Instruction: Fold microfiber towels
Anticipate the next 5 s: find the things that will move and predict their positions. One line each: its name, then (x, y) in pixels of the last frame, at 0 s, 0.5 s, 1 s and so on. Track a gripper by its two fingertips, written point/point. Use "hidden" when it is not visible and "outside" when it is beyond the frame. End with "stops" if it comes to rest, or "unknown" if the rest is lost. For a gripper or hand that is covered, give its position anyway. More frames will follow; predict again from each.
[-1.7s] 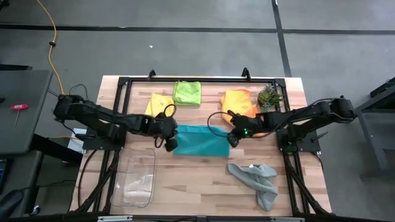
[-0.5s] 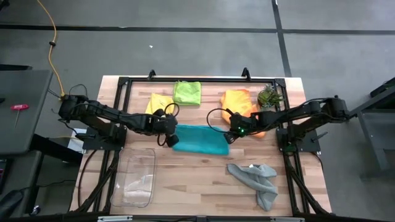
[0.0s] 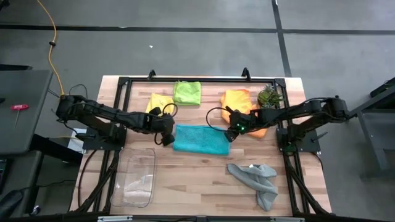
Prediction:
teal microfiber towel: (201, 140) (202, 140) (202, 140) (202, 140) (204, 140) (209, 141) (210, 141) (205, 141) stops
robot's left gripper: (169, 123)/(171, 128) (179, 120)/(180, 126) (185, 133)/(186, 138) (183, 135)/(184, 141) (185, 135)/(186, 140) (186, 137)/(187, 142) (186, 124)/(186, 130) (178, 128)/(179, 134) (182, 138)/(182, 144) stops
robot's right gripper: (228, 133)/(232, 129) (236, 131)/(240, 127) (230, 141)/(235, 140) (223, 143)/(229, 143) (225, 141)/(227, 141) (236, 139)/(236, 139) (223, 140)/(223, 140) (208, 139)/(208, 139) (207, 138)/(207, 138) (206, 135)/(207, 136) (201, 127)/(203, 128)

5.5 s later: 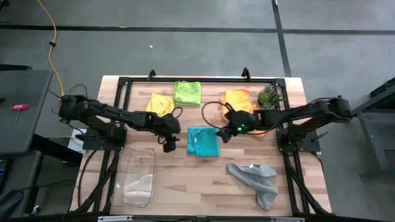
teal microfiber towel: (203, 142) (203, 142) (203, 142) (204, 142) (204, 142) (204, 142) (202, 141) (199, 139) (197, 138) stops
robot's left gripper: (179, 134)/(180, 140) (191, 147)/(191, 154) (198, 150)/(195, 156) (200, 151)/(197, 156) (200, 152)/(197, 158) (201, 151)/(199, 156) (200, 151)/(199, 152) (192, 139)/(192, 139) (185, 139)/(184, 139) (184, 133)/(181, 139) (178, 129)/(176, 137)
robot's right gripper: (216, 134)/(219, 131) (235, 133)/(238, 131) stops

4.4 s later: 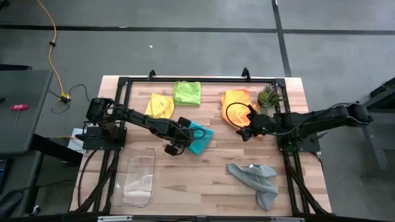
teal microfiber towel: (195, 138) (195, 138) (195, 138) (195, 139) (195, 139) (195, 139) (195, 139) (194, 139) (194, 137) (197, 127) (195, 117)
robot's left gripper: (184, 135)/(182, 140) (177, 129)/(174, 137) (186, 120)/(186, 127) (188, 118)/(187, 125) (183, 101)/(182, 108) (183, 101)/(182, 108) (181, 105)/(181, 112) (183, 104)/(184, 110) (179, 84)/(177, 90) (165, 75)/(162, 82) (165, 74)/(163, 80)
robot's right gripper: (236, 132)/(240, 130) (235, 131)/(239, 130) (222, 137)/(225, 137) (209, 142)/(214, 143) (205, 144)/(211, 146) (202, 146)/(211, 148) (203, 140)/(211, 145) (199, 142)/(208, 148) (204, 143)/(206, 144) (208, 129)/(208, 128) (201, 110)/(201, 110)

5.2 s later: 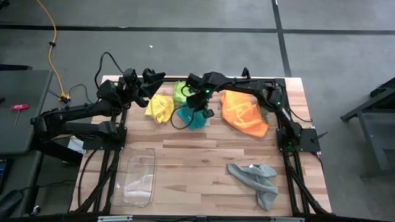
teal microfiber towel: (193, 114) (189, 103) (188, 95) stops
yellow microfiber towel: (160, 107) (160, 107) (160, 107) (160, 107) (160, 107) (160, 107) (160, 107) (160, 107) (160, 107) (160, 107) (165, 117)
robot's left gripper: (165, 74)/(163, 80) (164, 71)/(163, 77) (164, 71)/(163, 77) (166, 73)/(164, 79) (166, 73)/(165, 80) (169, 81)/(170, 88) (168, 86)/(169, 94) (181, 90)/(182, 97) (182, 111)/(182, 111) (162, 115)/(162, 115) (163, 112)/(163, 112)
robot's right gripper: (196, 112)/(196, 112) (191, 91)/(191, 91) (192, 84)/(192, 84) (192, 83)/(192, 83) (192, 85)/(192, 79) (195, 88)/(197, 82) (203, 115)/(206, 109) (219, 118)/(222, 112) (221, 118)/(223, 111) (221, 115)/(224, 109) (222, 111)/(226, 105)

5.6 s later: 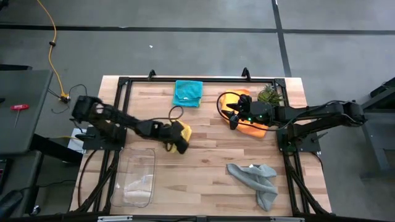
robot's left gripper: (185, 140)/(185, 140) (186, 130)/(186, 130) (183, 127)/(186, 132) (181, 127)/(186, 134) (179, 131)/(186, 137) (179, 134)/(185, 139) (182, 135)/(186, 138) (184, 137)/(184, 137) (180, 135)/(184, 138) (181, 135)/(185, 138) (179, 138)/(181, 139)

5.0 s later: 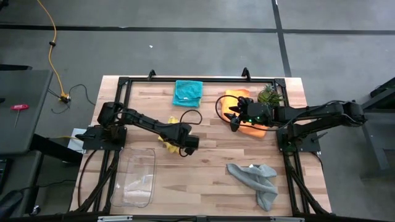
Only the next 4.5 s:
yellow microfiber towel: (174, 136) (174, 136) (177, 134) (185, 128) (193, 123) (197, 119) (196, 118) (193, 116) stops
robot's left gripper: (179, 138)/(181, 139) (181, 136)/(183, 138) (183, 134)/(183, 134) (180, 101)/(180, 101) (189, 90)/(189, 90) (189, 117)/(189, 117) (180, 94)/(180, 94) (176, 95)/(176, 95) stops
robot's right gripper: (224, 113)/(229, 108) (224, 113)/(229, 108) (224, 114)/(229, 109) (222, 117)/(226, 112) (220, 114)/(223, 108) (219, 118)/(222, 112) (220, 121)/(223, 116) (209, 136)/(211, 129) (192, 135)/(193, 128) (191, 132)/(192, 129)

